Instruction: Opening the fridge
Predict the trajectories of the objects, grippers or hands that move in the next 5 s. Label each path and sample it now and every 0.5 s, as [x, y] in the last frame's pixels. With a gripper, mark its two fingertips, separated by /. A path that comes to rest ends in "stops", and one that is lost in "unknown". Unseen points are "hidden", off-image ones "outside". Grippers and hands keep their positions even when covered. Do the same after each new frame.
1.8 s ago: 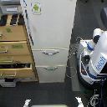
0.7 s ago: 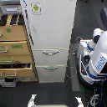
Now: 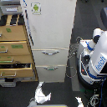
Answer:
robot's right gripper: [45, 84]/[50, 92] [46, 67]/[53, 73] [44, 57]/[51, 60] [36, 47]/[44, 49] [28, 40]/[35, 41] [25, 36]/[33, 36] [26, 34]/[33, 34] [25, 31]/[32, 30] [27, 33]/[31, 33] [28, 36]/[30, 36] [28, 36]/[30, 36]

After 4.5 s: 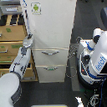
white fridge door: [49, 23] [49, 25] [48, 27] [48, 28] [54, 34] [62, 40] [76, 40] [86, 40] [88, 40] [90, 36] [92, 30]
robot's right gripper: [28, 36]/[30, 36] [28, 36]/[30, 36] [29, 41]/[31, 41] [20, 47]/[21, 49] outside outside [26, 59]/[32, 66] [42, 53]/[48, 60] [60, 45]/[66, 51] [87, 35]/[94, 44] outside

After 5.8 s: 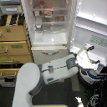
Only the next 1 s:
robot's right gripper: [90, 49]/[96, 61] [72, 55]/[78, 66] [56, 60]/[62, 69]

